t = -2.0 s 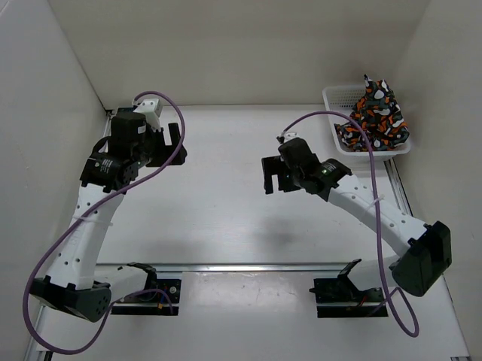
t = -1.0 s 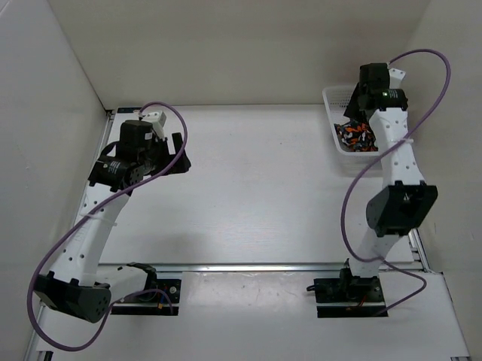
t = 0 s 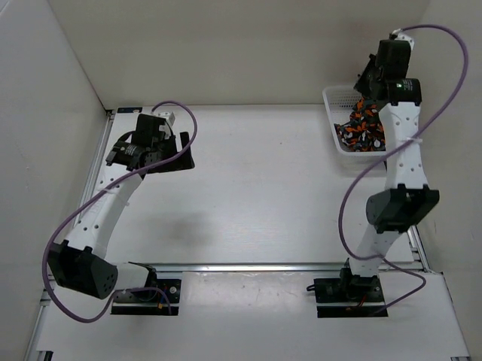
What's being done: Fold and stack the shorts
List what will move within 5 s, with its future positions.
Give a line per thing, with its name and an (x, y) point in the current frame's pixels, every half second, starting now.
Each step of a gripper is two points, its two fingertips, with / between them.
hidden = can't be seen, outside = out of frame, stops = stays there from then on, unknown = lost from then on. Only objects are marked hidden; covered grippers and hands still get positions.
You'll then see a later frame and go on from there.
orange camouflage shorts: (375, 124) (375, 121) (374, 121) (355, 113) (293, 177) (276, 194) (273, 193) (261, 184) (245, 177) (248, 194) (248, 194)
robot's left gripper: (168, 167)/(193, 164) (169, 168)/(193, 165) (174, 172)/(198, 170) (158, 174)/(183, 168) (132, 174)/(154, 160) (184, 208)/(206, 200) (220, 229)/(225, 228) (213, 183)/(213, 183) (168, 144)/(168, 144) (203, 168)/(216, 166) (239, 185)/(262, 185)
robot's right gripper: (362, 85)/(362, 85) (358, 72)/(386, 79) (367, 93)/(367, 93) (338, 36)/(338, 36) (227, 180)/(249, 172) (318, 169)/(342, 180) (311, 186)/(330, 201) (288, 139)/(288, 139) (237, 212)/(259, 205) (287, 185)/(313, 189) (307, 182)/(328, 194)

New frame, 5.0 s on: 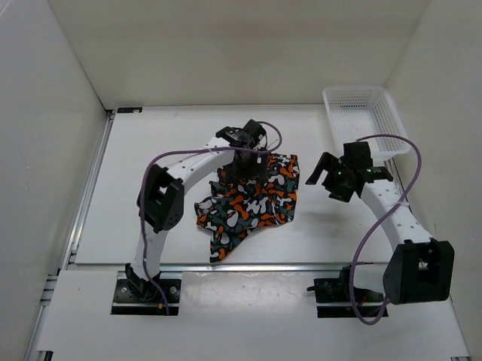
orange camouflage shorts: (249, 194) (246, 195) (242, 193) (241, 167) (248, 165) (246, 192) (246, 194) (250, 187) (252, 166) (246, 179) (246, 181)
robot's left gripper: (239, 185)/(262, 185) (244, 191)/(244, 191) (233, 185)/(233, 185) (194, 95)/(194, 95) (197, 198)/(205, 196) (184, 220)/(201, 209) (186, 250)/(201, 237) (196, 221)/(196, 221) (187, 174)/(194, 169) (166, 188)/(185, 177) (167, 230)/(178, 222)
robot's right gripper: (307, 182)/(328, 194) (296, 179)/(317, 189) (273, 183)/(273, 183) (294, 89)/(294, 89) (294, 194)/(303, 197) (304, 187)/(325, 198) (302, 217)/(319, 230) (306, 218)/(308, 219) (307, 194)/(308, 196) (309, 188)/(325, 199) (322, 207)/(325, 209)

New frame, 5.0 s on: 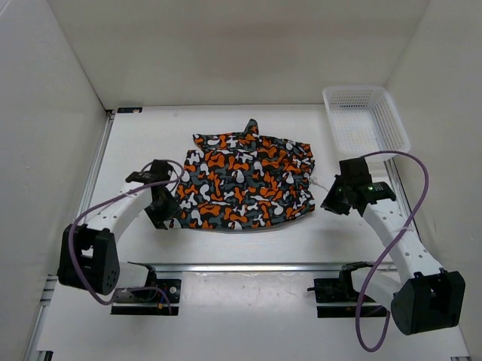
orange camouflage shorts: (246, 181) (246, 181) (245, 179) (244, 177) (243, 175) (244, 169) (249, 166) stops
robot's left gripper: (166, 227)/(178, 220) (175, 220)/(175, 220) (171, 207)/(171, 207) (170, 190)/(170, 190) (170, 191)/(170, 191) (168, 193)/(168, 193) (174, 175)/(191, 168) (178, 173)/(179, 173) (189, 177)/(204, 170) (193, 177)/(205, 171) (200, 170)/(200, 170)
robot's right gripper: (322, 205)/(325, 207) (320, 210)/(324, 213) (315, 209)/(322, 213) (302, 215)/(309, 221) (291, 213)/(297, 218) (305, 203)/(305, 203) (313, 188)/(313, 188) (314, 189)/(314, 189) stops

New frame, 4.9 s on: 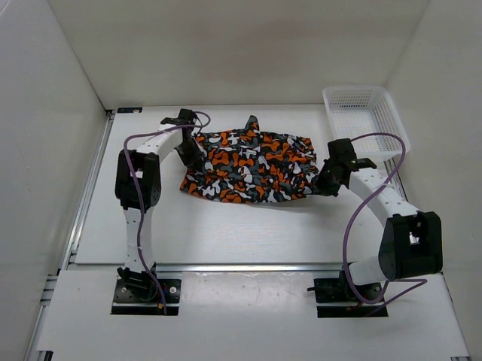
orange camouflage shorts: (250, 166) (254, 150) (256, 150) (247, 171) (252, 214) (277, 236) (276, 231) (277, 229) (250, 210) (224, 189) (224, 190)
robot's left gripper: (200, 170)/(200, 170) (186, 139)/(186, 139) (131, 89)/(131, 89) (65, 118)/(65, 118) (108, 60)/(108, 60) (162, 122)/(162, 122) (191, 200)/(212, 194) (189, 195)/(202, 189) (176, 163)/(176, 163) (155, 118)/(155, 118) (151, 122)/(151, 122)
robot's right gripper: (315, 192)/(315, 192) (316, 171)/(316, 171) (332, 121)/(332, 121) (362, 140)/(362, 140) (334, 145)/(334, 145) (309, 164)/(309, 164) (308, 154)/(308, 154) (308, 157)/(308, 157) (301, 157)/(301, 157) (277, 136)/(277, 136) (283, 143)/(283, 143)

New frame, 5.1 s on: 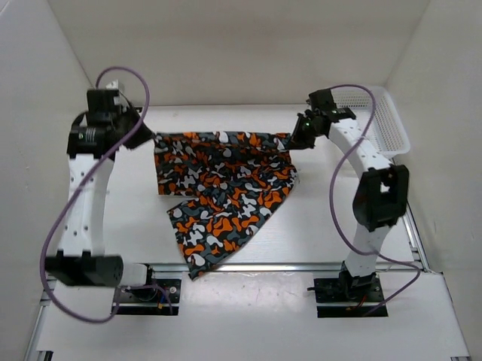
orange camouflage shorts: (223, 193) (238, 214) (239, 224) (250, 169) (253, 173) (247, 184) (244, 188) (238, 182) (248, 199) (256, 215) (251, 217)
robot's left gripper: (154, 135)/(154, 135) (187, 215)/(187, 215) (181, 233)/(181, 233) (149, 102)/(149, 102) (64, 110)/(64, 110) (119, 83)/(119, 83) (178, 100)/(178, 100) (162, 99)/(162, 99) (197, 179)/(197, 179) (206, 256)/(216, 257) (189, 238)/(212, 230)
robot's right gripper: (287, 148)/(287, 148) (312, 190)/(312, 190) (316, 198)/(316, 198) (335, 124)/(335, 124) (360, 138)/(360, 138) (342, 134)/(342, 134) (305, 143)/(305, 143) (290, 129)/(290, 129) (318, 160)/(318, 160) (325, 195)/(331, 199) (317, 192)/(336, 203)

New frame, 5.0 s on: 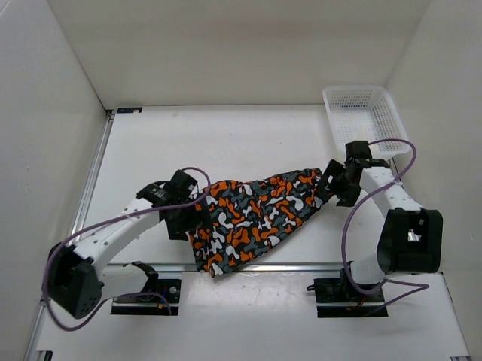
orange camouflage shorts: (251, 217) (247, 217) (237, 211) (234, 209) (236, 201) (239, 188) (239, 185) (238, 184) (238, 182) (236, 180) (234, 181)
robot's left gripper: (189, 238)/(212, 230) (194, 222)/(201, 219) (194, 169)/(194, 169) (168, 173)/(187, 164) (174, 215)/(190, 207) (190, 174)/(192, 173) (162, 186)/(182, 176) (182, 210)/(183, 209) (184, 202)/(184, 202) (171, 165)/(171, 165) (159, 213)/(177, 202)
robot's right gripper: (317, 192)/(336, 203) (312, 196)/(318, 200) (307, 197)/(308, 198) (306, 185)/(324, 197) (300, 189)/(318, 199) (309, 194)/(310, 195) (305, 187)/(323, 198) (306, 191)/(318, 197) (310, 192)/(310, 192) (308, 168)/(308, 168) (294, 190)/(312, 199)

